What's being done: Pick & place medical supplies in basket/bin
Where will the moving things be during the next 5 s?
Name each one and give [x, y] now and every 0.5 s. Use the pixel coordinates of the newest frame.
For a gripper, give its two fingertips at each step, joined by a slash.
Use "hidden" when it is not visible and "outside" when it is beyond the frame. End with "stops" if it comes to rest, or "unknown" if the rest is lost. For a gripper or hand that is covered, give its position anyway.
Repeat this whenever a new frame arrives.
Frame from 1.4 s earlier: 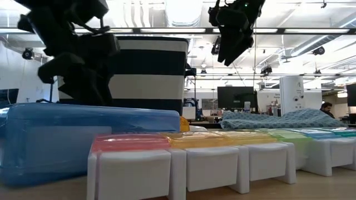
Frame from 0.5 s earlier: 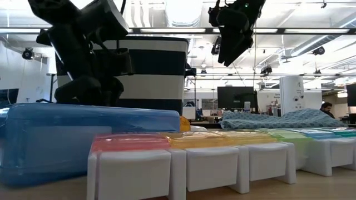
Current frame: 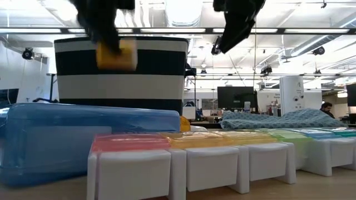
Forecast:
small white bottle: hidden hidden hidden hidden hidden hidden hidden hidden [145, 38] [161, 22] hidden
robot's left gripper: [121, 65]/[120, 61] [138, 16]/[143, 12] [125, 36]/[133, 36] [105, 11]/outside [82, 6]/outside outside [62, 4]/outside [60, 1]/outside [63, 2]/outside [76, 11]/outside [97, 50]/[89, 44]
robot's right gripper: [220, 50]/[222, 54] [213, 24]/[216, 31] [209, 31]/[213, 41] [179, 81]/[192, 90] [149, 74]/[168, 85] [161, 99]/[185, 108] [136, 122]/[163, 128] [135, 132]/[158, 134] [129, 15]/[147, 28] [152, 27]/[164, 37] [168, 32]/[176, 38]

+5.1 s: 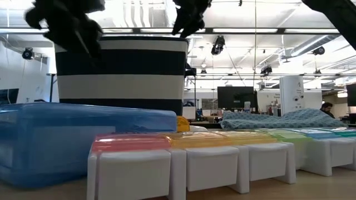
orange pill bottle: hidden hidden hidden [112, 111] [128, 46] [134, 20] hidden hidden hidden hidden hidden
robot's left gripper: [103, 61]/[91, 60] [132, 102]/[116, 106] [129, 122]/[112, 128] [121, 124]/[111, 127] [122, 65]/[117, 62] [137, 12]/[138, 10] [126, 50]/[126, 51] [103, 19]/[107, 17] [84, 22]/[87, 18] [82, 25]/[85, 21] [82, 25]/[85, 21]
robot's right gripper: [172, 34]/[179, 39] [192, 28]/[197, 34] [200, 28]/[206, 35] [199, 26]/[207, 34] [198, 23]/[205, 31] [194, 17]/[199, 25] [200, 31]/[204, 42] [198, 61]/[198, 71] [183, 95]/[183, 101] [165, 111]/[150, 101] [153, 128]/[141, 118]

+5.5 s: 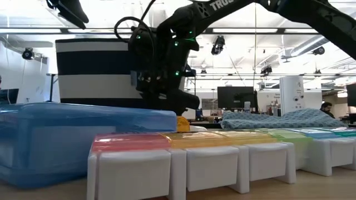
small dark gray item: hidden hidden hidden [170, 39] [162, 14] [160, 29] hidden hidden hidden hidden hidden
black and white striped basket: [122, 87] [125, 86] [127, 85] stops
robot's left gripper: [82, 25]/[85, 21] [81, 26]/[86, 21] [81, 26]/[86, 21] [80, 25]/[83, 20] [76, 22]/[78, 18] [69, 21]/[72, 15] [67, 21]/[73, 11] [66, 22]/[74, 11] [66, 22]/[73, 12] stops
robot's right gripper: [162, 134]/[150, 126] [165, 134]/[159, 128] [153, 98]/[153, 97] [163, 30]/[168, 35] [149, 24]/[156, 34] [149, 27]/[161, 34] [153, 12]/[164, 21] [156, 10]/[164, 17] [163, 16]/[167, 20] [186, 38]/[175, 39] [170, 68]/[167, 73]

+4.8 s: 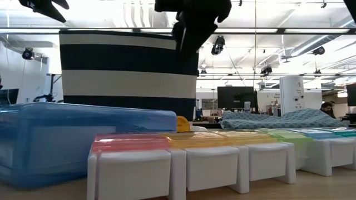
orange pill bottle: [176, 128] [176, 128] [176, 128] [176, 128] [177, 128] [178, 128] [179, 128] [171, 128] stops
translucent blue plastic box: [82, 143] [82, 143] [82, 143] [81, 144] [79, 144] [77, 144] [77, 144] [64, 144] [61, 143] stops
robot's right gripper: [183, 62]/[177, 66] [150, 75]/[153, 82] [139, 104]/[149, 108] [144, 114]/[159, 116] [142, 117]/[159, 119] [141, 123]/[157, 125] [140, 123]/[155, 124] [129, 132]/[140, 130] [136, 136]/[145, 132] [138, 137]/[146, 134] [138, 129]/[145, 128]

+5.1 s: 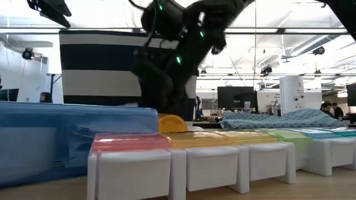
white gauze roll: [137, 113] [139, 53] [138, 29] hidden hidden hidden hidden hidden hidden hidden hidden
robot's left gripper: [70, 28]/[72, 20] [71, 28]/[73, 21] [70, 28]/[73, 20] [72, 29]/[74, 22] [73, 30]/[76, 23] [75, 19]/[79, 9] [84, 5]/outside outside outside outside outside
robot's right gripper: [137, 120]/[144, 121] [146, 59]/[148, 60] [142, 28]/[145, 30] [140, 47]/[145, 49] [142, 51]/[147, 54] [143, 34]/[151, 38] [164, 33]/[167, 37] [200, 30]/[194, 37] [210, 64]/[205, 73] [177, 115]/[196, 121] [180, 144]/[203, 142]

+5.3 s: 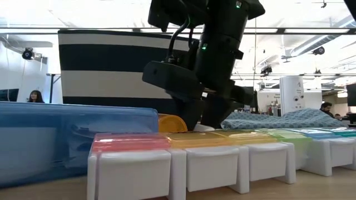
white gauze roll: [199, 133] [153, 73] [144, 25] hidden hidden hidden hidden hidden hidden hidden hidden
orange pill bottle: [169, 128] [169, 128] [169, 128] [169, 128] [169, 128] [174, 128] [183, 128] [192, 127] [178, 93] [158, 50] [138, 7]
robot's left gripper: outside outside outside outside [47, 6]/outside [46, 9]/outside [46, 9]/outside [46, 9]/outside [46, 9]/outside [48, 9]/outside [51, 4]/outside
robot's right gripper: [185, 145]/[201, 144] [155, 99]/[157, 100] outside [144, 35]/[152, 41] outside/[154, 15] [146, 18]/[181, 46] [147, 104]/[185, 120] [164, 136]/[200, 141] [175, 139]/[205, 143] [138, 86]/[153, 92] [128, 4]/[136, 12]

